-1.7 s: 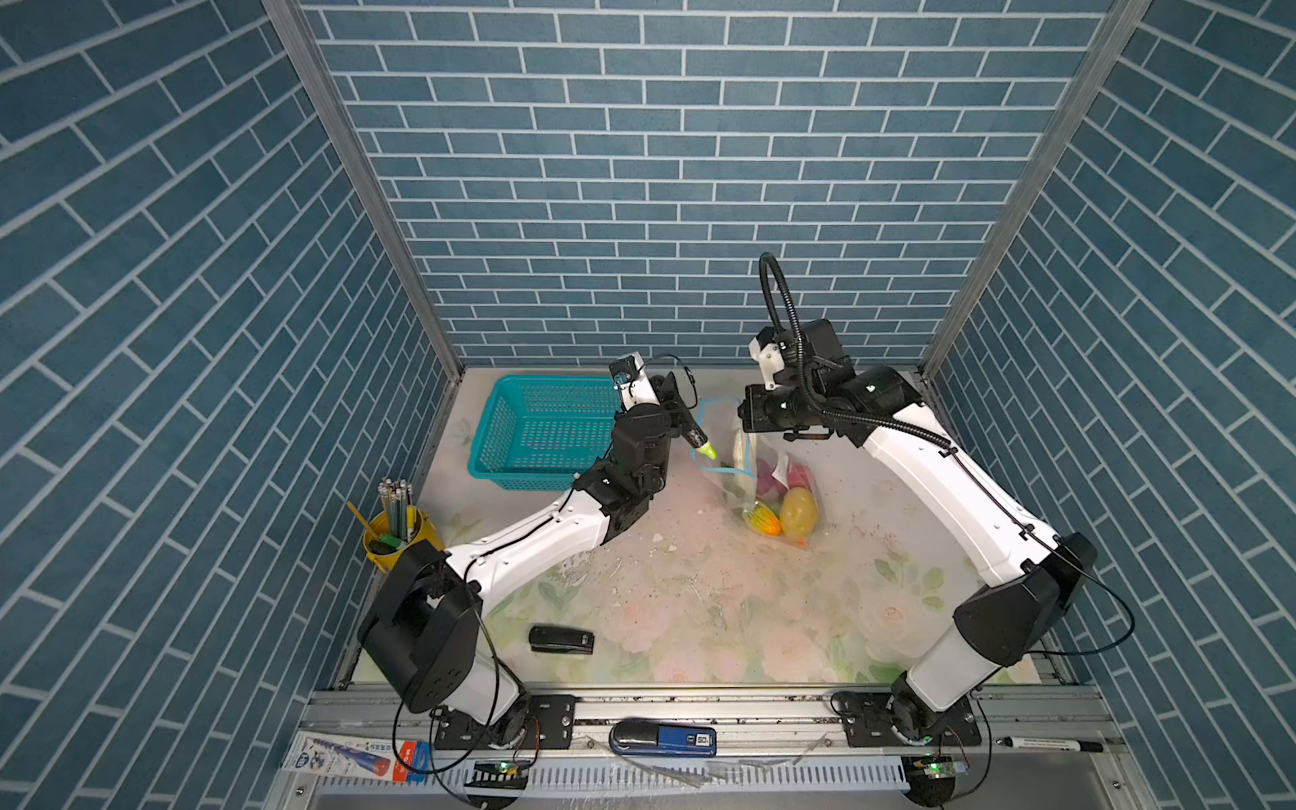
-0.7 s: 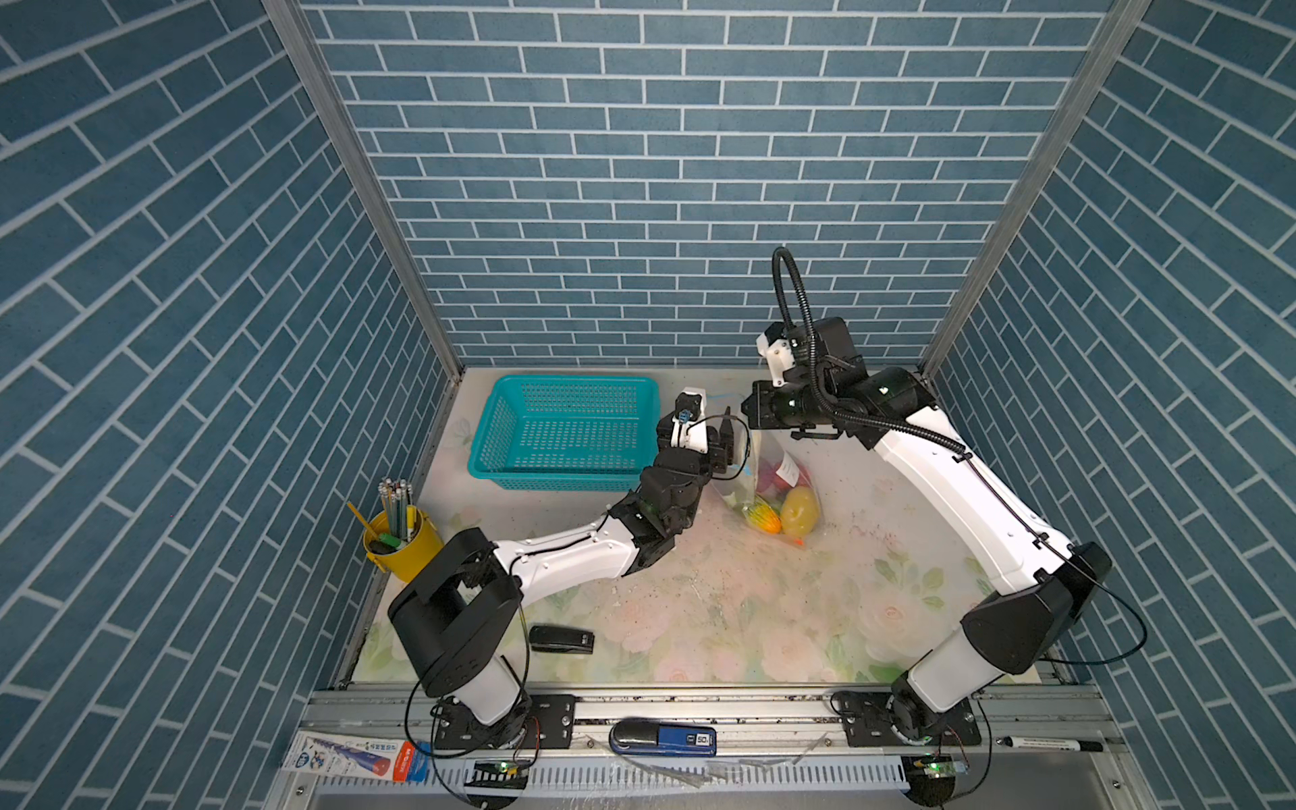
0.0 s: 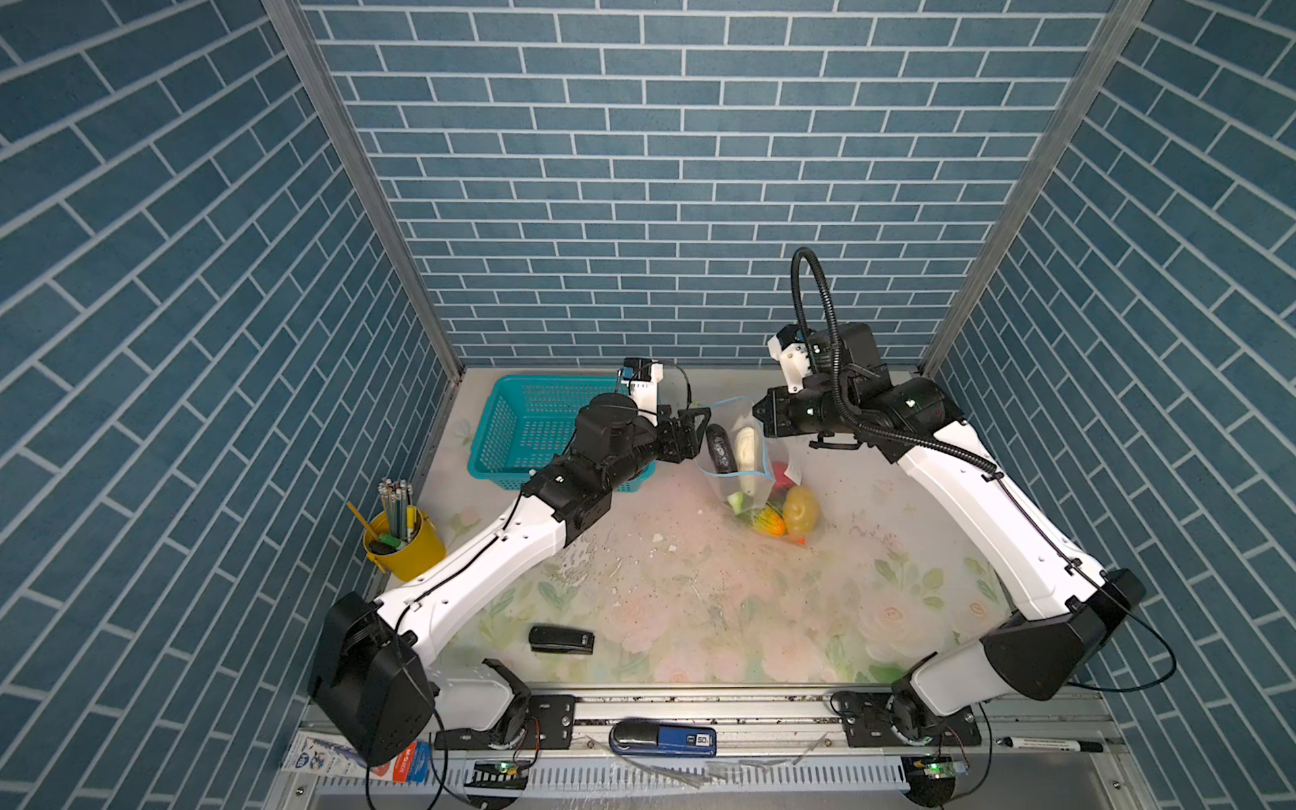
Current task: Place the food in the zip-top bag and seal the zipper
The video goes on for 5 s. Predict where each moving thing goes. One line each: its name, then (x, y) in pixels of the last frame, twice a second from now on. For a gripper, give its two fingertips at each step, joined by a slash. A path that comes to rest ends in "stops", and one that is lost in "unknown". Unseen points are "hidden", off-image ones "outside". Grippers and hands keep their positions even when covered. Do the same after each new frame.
clear zip-top bag with blue zipper: (759, 474) (758, 474) (755, 476) (723, 498) (710, 506) stops
dark eggplant: (721, 450) (720, 451) (717, 456) (705, 515) (698, 537) (697, 534) (697, 533) (694, 534) (695, 533) stops
robot's left gripper: (672, 408)/(709, 412) (695, 435)/(707, 433) (703, 437)/(704, 437) (697, 465)/(698, 465) (679, 474)/(680, 474) (687, 466)/(688, 466) (689, 463)/(689, 463) (688, 464)/(689, 464) (622, 472)/(664, 488) (615, 474)/(644, 505) (639, 471)/(644, 481)
robot's right gripper: (755, 411)/(755, 411) (753, 413)/(753, 413) (761, 416)/(761, 416) (744, 442)/(744, 441) (717, 443)/(717, 443) (749, 483)/(770, 451) (753, 515)/(773, 476) (757, 491)/(758, 491) (763, 482)/(763, 481) (763, 472)/(763, 472) (767, 464)/(767, 464)

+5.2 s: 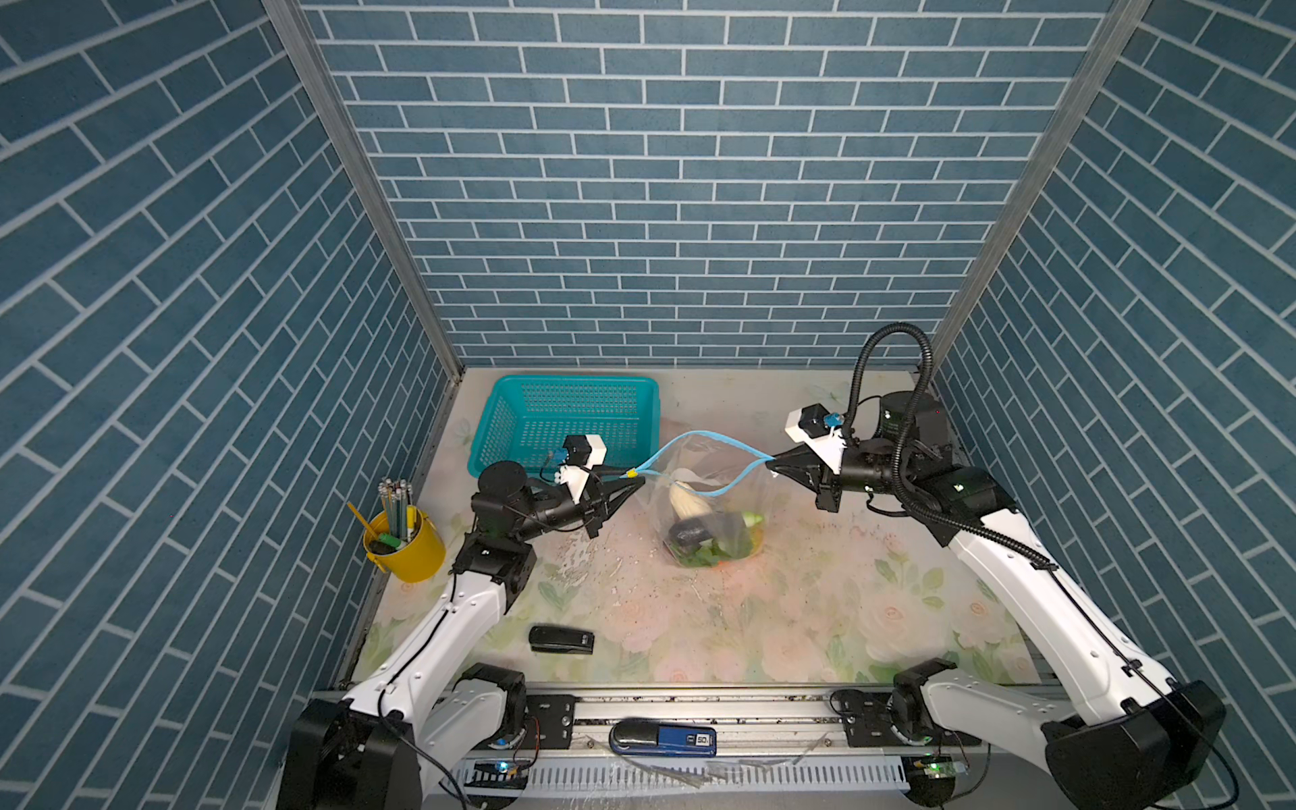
robot's left gripper: (640, 473)/(644, 480) (642, 475)/(642, 475) (646, 465)/(646, 466) (668, 468)/(668, 469) (668, 478)/(668, 479) (670, 480)/(670, 481) (670, 481)/(670, 481) (664, 483)/(665, 484) (652, 480)/(652, 481) (648, 482)/(650, 485) (639, 467)/(653, 500)
robot's right gripper: (768, 463)/(768, 463) (772, 455)/(772, 454) (772, 457)/(778, 442) (732, 460)/(732, 423) (682, 474)/(674, 443) (663, 489)/(655, 465) (661, 479)/(660, 474) (661, 479)/(660, 475) (668, 472)/(667, 468) (676, 470)/(675, 466) (683, 463)/(682, 459)

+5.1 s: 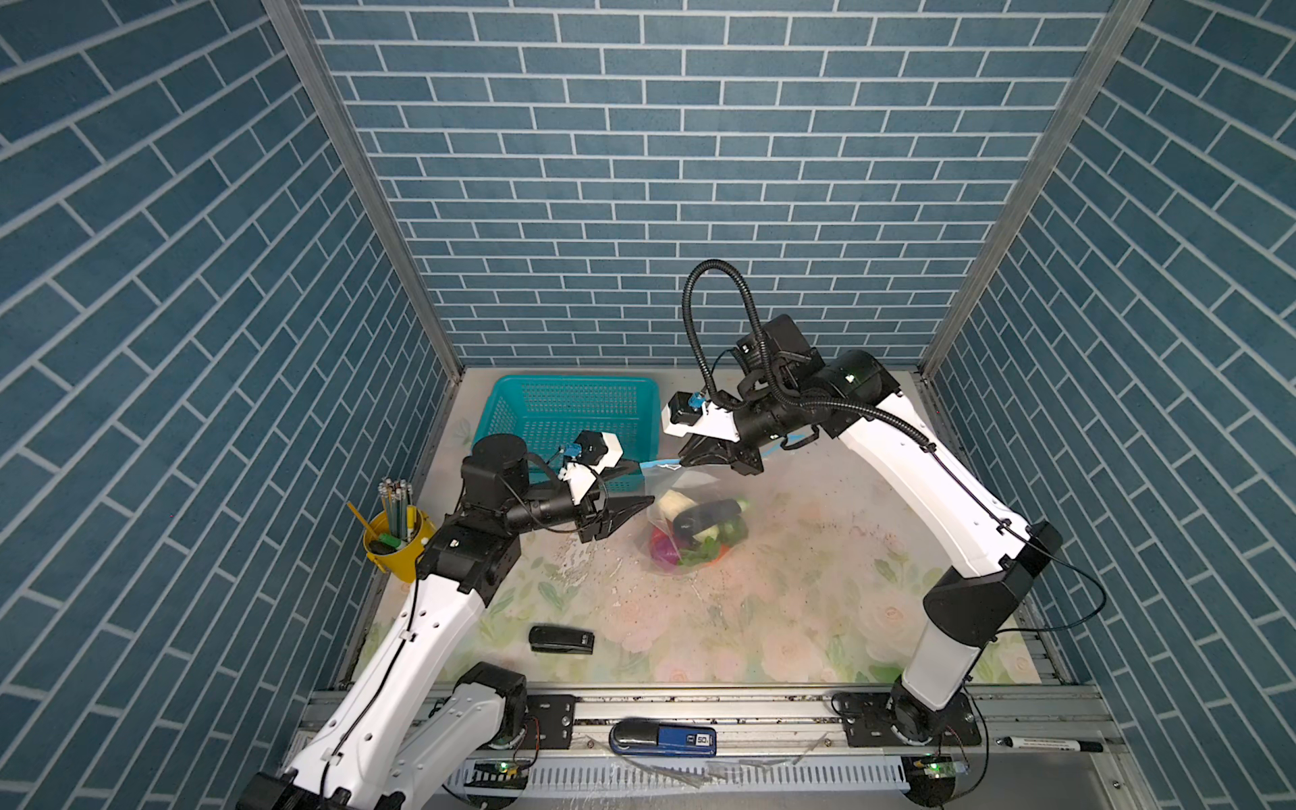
dark eggplant: (707, 516) (707, 516) (701, 508) (695, 500) (689, 492) (685, 489) (683, 488) (688, 489) (695, 491) (699, 495) (707, 504)
robot's left gripper: (639, 466)/(653, 498) (648, 454)/(658, 475) (656, 457)/(656, 458) (640, 457)/(641, 458) (619, 447)/(620, 448) (608, 441)/(609, 442) (606, 441)/(607, 442) (617, 439)/(618, 439) (664, 442)/(665, 443) (671, 445)/(672, 446) (656, 429)/(676, 462)
robot's right gripper: (683, 463)/(682, 459) (683, 463)/(682, 459) (682, 461)/(682, 457) (686, 455)/(685, 451) (706, 445)/(706, 441) (728, 438)/(729, 434) (755, 436)/(755, 433) (771, 441)/(772, 437) (751, 481)/(758, 435) (735, 457)/(736, 445) (733, 467)/(733, 467)

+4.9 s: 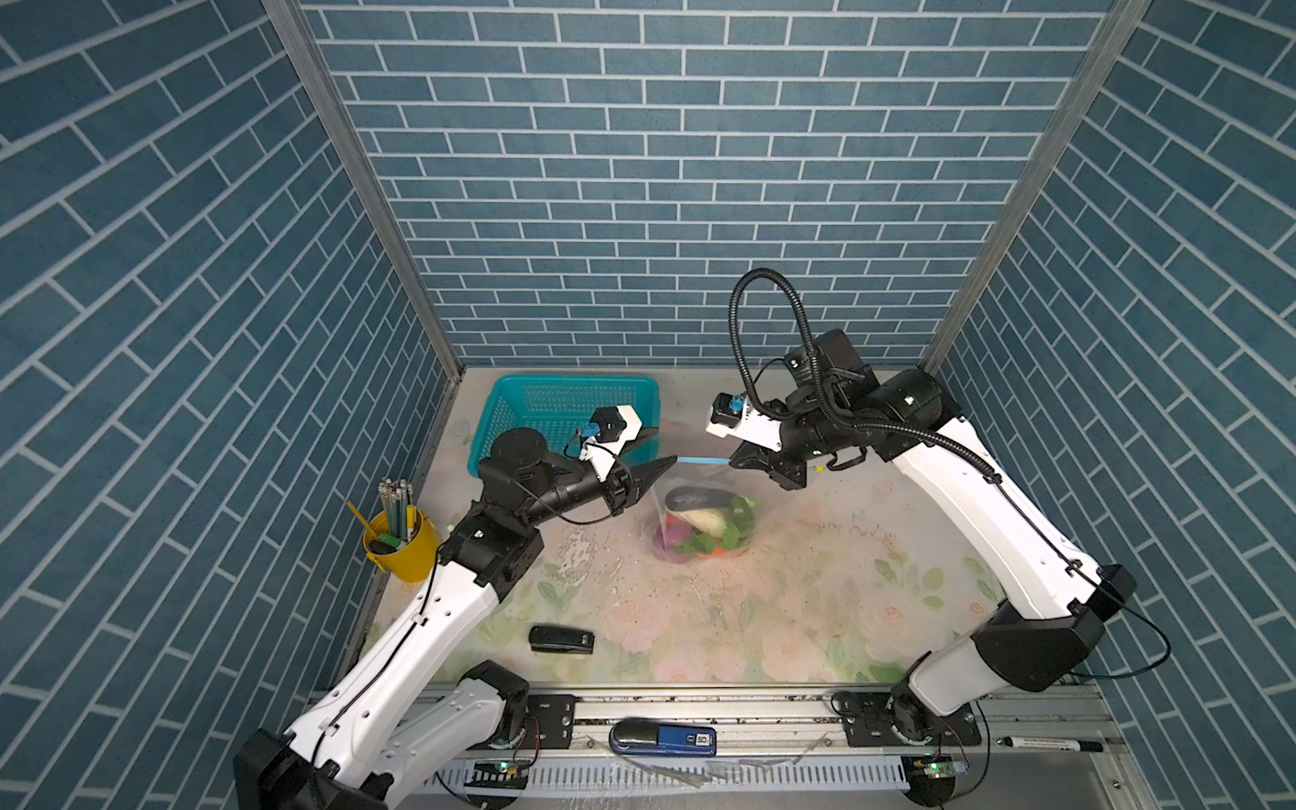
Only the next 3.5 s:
clear zip-top bag with blue zipper: (713, 506) (745, 545) (770, 510) (774, 486) stops
dark eggplant: (703, 498) (735, 545) (772, 524) (787, 467) (796, 471) stops
robot's left gripper: (659, 432)/(676, 459) (634, 433)/(659, 472) (643, 463)/(665, 496) (581, 491)/(629, 516) (505, 521)/(559, 526) (511, 502)/(560, 507) (513, 484)/(563, 488) (501, 476)/(552, 474)
robot's right gripper: (732, 465)/(732, 465) (764, 479)/(764, 479) (781, 434)/(781, 434) (790, 412)/(811, 395) (843, 475)/(880, 468) (856, 491)/(894, 491) (865, 488)/(905, 491) (855, 482)/(904, 484)

